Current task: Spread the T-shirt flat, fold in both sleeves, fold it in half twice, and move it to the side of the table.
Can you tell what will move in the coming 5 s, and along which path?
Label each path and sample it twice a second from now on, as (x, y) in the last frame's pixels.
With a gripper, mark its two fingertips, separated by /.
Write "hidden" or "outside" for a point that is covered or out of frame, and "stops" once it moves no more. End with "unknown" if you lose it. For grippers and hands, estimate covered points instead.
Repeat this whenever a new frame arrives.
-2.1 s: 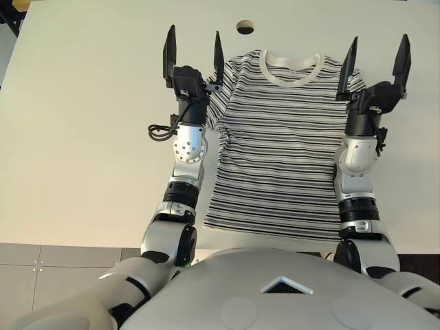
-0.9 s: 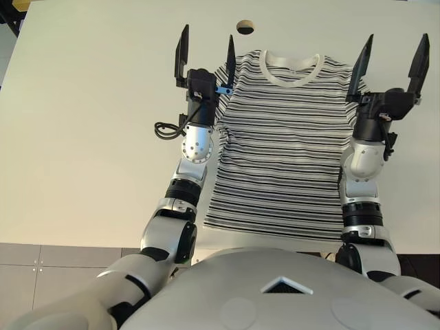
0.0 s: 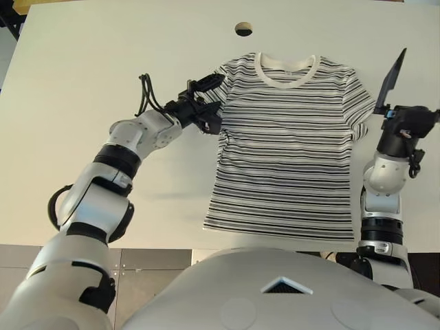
black and white striped T-shirt: (284, 144) (276, 151) (276, 151) (276, 151) (276, 151) (276, 151) (277, 151) stops
left gripper: (225, 76)/(221, 103) (186, 61)/(195, 90) (148, 53)/(158, 82) (178, 84)/(175, 107) (190, 93)/(186, 114) (186, 101)/(185, 106) (194, 91)/(194, 96) (207, 73)/(210, 80) (202, 52)/(211, 65) (196, 30)/(213, 50) (197, 27)/(215, 49)
right gripper: (406, 47)/(439, 54) (382, 54)/(439, 51) (379, 56)/(436, 52) (377, 57)/(434, 53) (375, 61)/(432, 57) (378, 64)/(434, 61) (385, 67)/(439, 65) (388, 74)/(435, 68) (393, 86)/(421, 68) (397, 98)/(408, 69) (383, 101)/(387, 68)

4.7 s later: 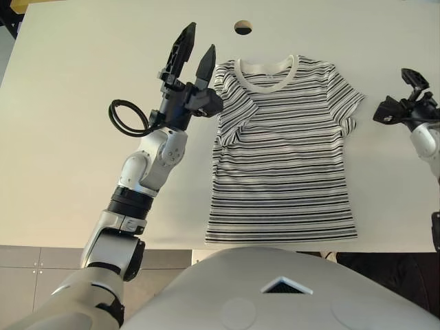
black and white striped T-shirt: (279, 153) (279, 153) (279, 153) (279, 153) (279, 153) (278, 154) (276, 156) (276, 157) (276, 157) (277, 161) (277, 163)
left gripper: (194, 22)/(213, 44) (199, 30)/(217, 52) (208, 38)/(224, 59) (210, 45)/(225, 66) (212, 48)/(227, 70) (220, 63)/(232, 83) (228, 77)/(238, 95) (198, 81)/(210, 102) (201, 197)/(199, 215) (213, 206)/(207, 224) (223, 213)/(214, 232)
right gripper: (399, 102)/(402, 69) (372, 100)/(377, 67) (360, 102)/(362, 72) (355, 91)/(353, 86) (352, 89)/(351, 85) (333, 90)/(334, 82) (314, 90)/(317, 79) (322, 91)/(334, 69) (345, 204)/(349, 181) (361, 216)/(364, 194) (357, 227)/(357, 205)

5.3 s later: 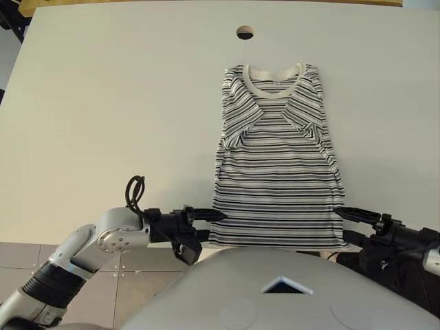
black and white striped T-shirt: (277, 163) (277, 163) (277, 155) (276, 122) (276, 110) (276, 108) (277, 106) (276, 107) (268, 121) (247, 144) (231, 159)
left gripper: (228, 217)/(219, 234) (223, 225)/(221, 229) (222, 204)/(220, 207) (220, 125)/(219, 130) (212, 73)/(216, 79) (186, 62)/(203, 74) (160, 52)/(191, 68) (138, 42)/(182, 62) (129, 38)/(183, 57) (114, 36)/(176, 54) (107, 29)/(172, 50)
right gripper: (335, 232)/(333, 210) (336, 228)/(334, 224) (336, 208)/(334, 205) (343, 122)/(344, 118) (341, 81)/(346, 75) (339, 73)/(359, 62) (338, 64)/(373, 48) (333, 70)/(374, 48) (311, 129)/(329, 99) (254, 183)/(251, 149) (233, 151)/(238, 108)

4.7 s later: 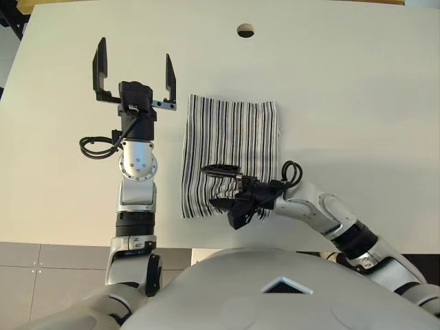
black and white striped T-shirt: (230, 158) (232, 159) (252, 150) (252, 150) (252, 150) (252, 150) (252, 150) (252, 150) (254, 161) (256, 138) (256, 127)
left gripper: (104, 37)/(168, 54) (109, 23)/(175, 47) (108, 28)/(172, 51) (117, 58)/(167, 91) (178, 136)/(186, 164) (207, 166)/(200, 192) (217, 176)/(209, 195) (219, 183)/(215, 190) (223, 200)/(220, 203) (218, 141)/(218, 145) (212, 101)/(220, 114)
right gripper: (209, 201)/(201, 169) (249, 118)/(263, 68) (278, 116)/(296, 75) (315, 106)/(346, 76) (315, 177)/(322, 155) (300, 197)/(297, 177) (290, 196)/(286, 180) (286, 191)/(283, 184) (287, 196)/(284, 193) (297, 139)/(296, 135) (289, 109)/(299, 93)

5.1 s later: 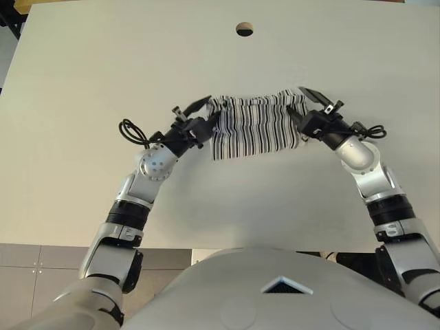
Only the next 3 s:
black and white striped T-shirt: (256, 126) (258, 119) (300, 101) (439, 114) (437, 118) stops
left gripper: (211, 96)/(221, 111) (149, 78)/(177, 93) (123, 60)/(162, 65) (118, 60)/(160, 61) (112, 42)/(161, 38) (153, 60)/(208, 66) (154, 82)/(210, 87)
right gripper: (287, 106)/(298, 87) (255, 90)/(279, 60) (280, 99)/(306, 81) (406, 90)/(432, 77) (344, 9)/(392, 8) (316, 53)/(357, 47) (315, 80)/(373, 72)

